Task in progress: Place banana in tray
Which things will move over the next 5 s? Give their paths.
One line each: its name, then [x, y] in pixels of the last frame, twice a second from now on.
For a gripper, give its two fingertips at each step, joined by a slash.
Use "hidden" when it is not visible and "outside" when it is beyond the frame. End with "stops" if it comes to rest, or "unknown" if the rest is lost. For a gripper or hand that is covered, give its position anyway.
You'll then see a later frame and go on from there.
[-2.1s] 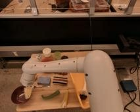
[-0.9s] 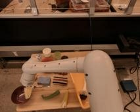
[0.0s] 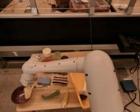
robot's right gripper: [25, 96]/[20, 82] [29, 95]/[22, 81] [39, 93]/[30, 79] [41, 93]/[31, 79] [55, 89]/[41, 79] [64, 86]/[49, 78] [65, 85]/[48, 83] [65, 84]/[48, 85] [64, 88]/[47, 90] [66, 96]/[49, 97] [69, 99]/[52, 98]

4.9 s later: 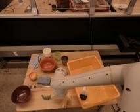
yellow banana: [66, 99] [66, 99] [65, 99] [64, 99] [63, 99] [61, 99] [61, 99] [61, 100] [64, 96] [70, 85] [77, 76]
robot's right gripper: [68, 98]/[52, 98] [72, 100]/[56, 97] [70, 99]/[59, 97] [68, 98]/[59, 96] [67, 95]/[59, 93] [61, 94]/[60, 94] [63, 95]/[58, 94] [62, 95]/[59, 95] [64, 92]/[62, 92] [73, 80]/[71, 79] [81, 74]/[80, 72]

